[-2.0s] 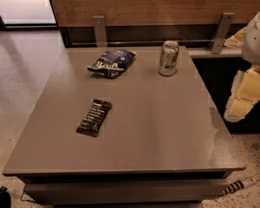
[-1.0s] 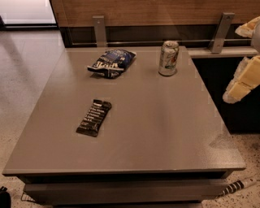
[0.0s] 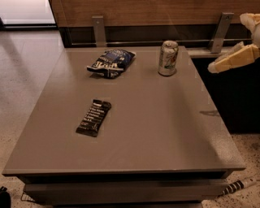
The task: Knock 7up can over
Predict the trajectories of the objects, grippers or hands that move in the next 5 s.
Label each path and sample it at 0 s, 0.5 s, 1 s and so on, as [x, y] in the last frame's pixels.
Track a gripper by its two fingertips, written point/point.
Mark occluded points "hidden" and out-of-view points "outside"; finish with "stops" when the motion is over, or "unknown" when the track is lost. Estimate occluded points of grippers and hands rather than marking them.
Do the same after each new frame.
robot gripper with yellow fingers: [210, 69]/[241, 17] [205, 63]/[235, 17] [199, 58]/[228, 17] [188, 55]/[215, 23] [178, 56]/[200, 30] [171, 61]/[190, 40] [166, 66]/[183, 47] [162, 64]/[176, 50] [161, 61]/[169, 52] stops

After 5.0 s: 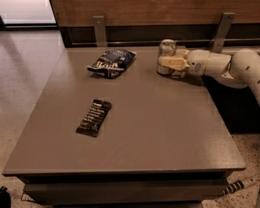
silver 7up can: [167, 57] [168, 51] [172, 44] [173, 48] [173, 54] [172, 60] [171, 61] [169, 67] [167, 74] stops
robot gripper with yellow fingers: [160, 61]/[167, 52] [161, 55]/[168, 47] [164, 49]/[171, 39] [165, 53]/[170, 44] [164, 60]/[170, 50] [164, 66]/[169, 56] [163, 68]/[169, 58] [161, 74]/[168, 64] [160, 80]/[166, 70] stops

